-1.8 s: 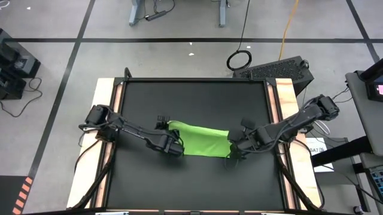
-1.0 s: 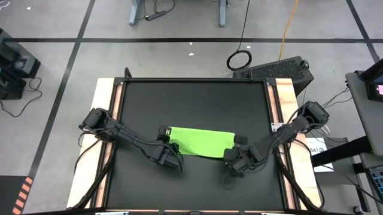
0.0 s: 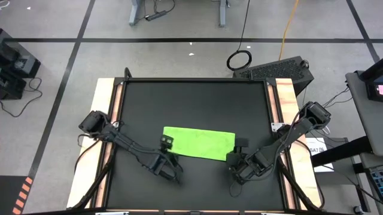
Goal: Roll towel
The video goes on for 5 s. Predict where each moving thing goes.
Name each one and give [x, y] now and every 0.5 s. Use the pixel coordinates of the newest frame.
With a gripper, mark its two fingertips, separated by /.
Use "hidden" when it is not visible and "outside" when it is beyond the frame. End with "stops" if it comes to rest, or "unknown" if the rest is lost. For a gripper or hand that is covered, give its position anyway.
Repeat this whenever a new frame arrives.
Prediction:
green towel: [198, 143] [198, 143] [198, 143] [197, 143] [196, 142] [202, 144] [209, 146] [216, 148] [219, 149] stops
left gripper: [171, 145]/[164, 143] [184, 141]/[179, 140] [197, 137]/[194, 138] [206, 135]/[204, 136] [205, 135]/[203, 137] [203, 132]/[200, 133] [193, 128]/[190, 130] [183, 125]/[180, 127] [192, 138]/[190, 140] [205, 156]/[203, 158] [208, 159]/[207, 161]
right gripper: [229, 154]/[236, 152] [228, 156]/[234, 152] [227, 157]/[231, 152] [225, 158]/[229, 152] [224, 152]/[226, 149] [228, 145]/[230, 143] [227, 157]/[229, 155] [226, 169]/[228, 167] [231, 177]/[233, 175] [235, 177]/[237, 174] [236, 175]/[239, 171]

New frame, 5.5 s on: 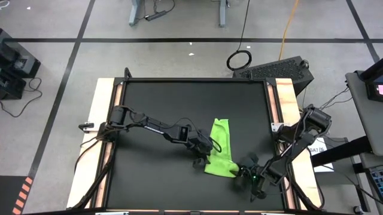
green towel: [220, 149] [220, 148] [220, 148] [220, 147] [217, 132] [214, 114] [212, 112] [210, 122] [210, 127] [211, 131] [211, 136]
left gripper: [210, 161]/[208, 163] [210, 159]/[208, 161] [210, 162]/[208, 164] [209, 162]/[207, 164] [203, 133]/[201, 135] [195, 96]/[194, 98] [194, 103]/[193, 105] [197, 139]/[196, 141] [198, 151]/[196, 153] [197, 157]/[196, 159] [197, 164]/[195, 165]
right gripper: [230, 171]/[236, 165] [229, 168]/[234, 165] [228, 169]/[233, 166] [230, 168]/[233, 165] [229, 140]/[231, 138] [227, 106]/[229, 104] [224, 109]/[225, 107] [220, 137]/[221, 134] [219, 150]/[221, 145] [220, 160]/[221, 152] [220, 170]/[221, 159]

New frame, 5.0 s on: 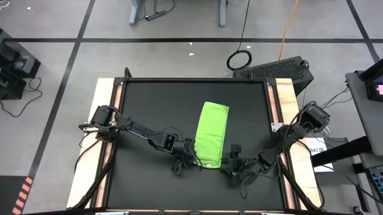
left gripper: [197, 164]/[195, 165] [194, 165]/[192, 169] [194, 164]/[191, 168] [195, 161]/[193, 164] [196, 159]/[194, 162] [195, 159]/[193, 162] [194, 159]/[192, 162] [194, 165]/[191, 168] [191, 168]/[189, 174] [188, 169]/[186, 177] [188, 168]/[186, 177]
right gripper: [220, 170]/[221, 159] [217, 166]/[218, 156] [214, 165]/[214, 157] [210, 167]/[210, 160] [209, 171]/[210, 165] [215, 180]/[216, 174] [223, 182]/[224, 175] [219, 182]/[220, 173] [216, 179]/[217, 171] stops

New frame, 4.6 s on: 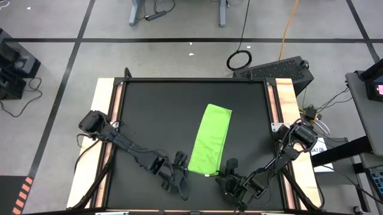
left gripper: [187, 169]/[186, 178] [188, 168]/[186, 177] [189, 166]/[186, 176] [191, 165]/[188, 175] [193, 164]/[190, 174] [194, 164]/[191, 173] [194, 165]/[191, 173] [195, 166]/[192, 173] [198, 167]/[195, 173] [196, 170]/[194, 174] [196, 172]/[194, 175]

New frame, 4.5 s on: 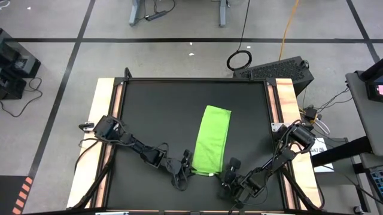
green towel: [212, 140] [212, 143] [212, 146] stops
right gripper: [214, 175]/[217, 173] [216, 179]/[218, 176] [218, 182]/[220, 180] [220, 185]/[222, 183] [221, 187]/[223, 183] [230, 192]/[232, 183] [221, 193]/[225, 186] [219, 188]/[224, 183] [218, 180]/[222, 178] stops

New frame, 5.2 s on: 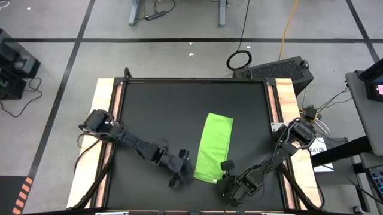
green towel: [214, 148] [214, 149] [214, 151] [215, 151] [215, 151] [215, 151] [212, 148] [209, 141] [205, 135] [202, 128] [202, 130]
left gripper: [192, 172]/[189, 180] [194, 175]/[191, 181] [196, 177]/[193, 183] [197, 177]/[194, 181] [197, 175]/[195, 179] [198, 177]/[196, 179] [196, 174]/[194, 176] [194, 167]/[192, 170] [193, 161]/[191, 163] [191, 155]/[190, 157] [191, 157]/[190, 159]
right gripper: [217, 182]/[219, 180] [216, 184]/[218, 182] [216, 186]/[218, 184] [216, 187]/[219, 184] [218, 187]/[220, 184] [218, 186]/[220, 180] [212, 160]/[214, 157] [211, 152]/[213, 149] [210, 143]/[211, 140] [208, 135]/[209, 132] [209, 151]/[210, 146]

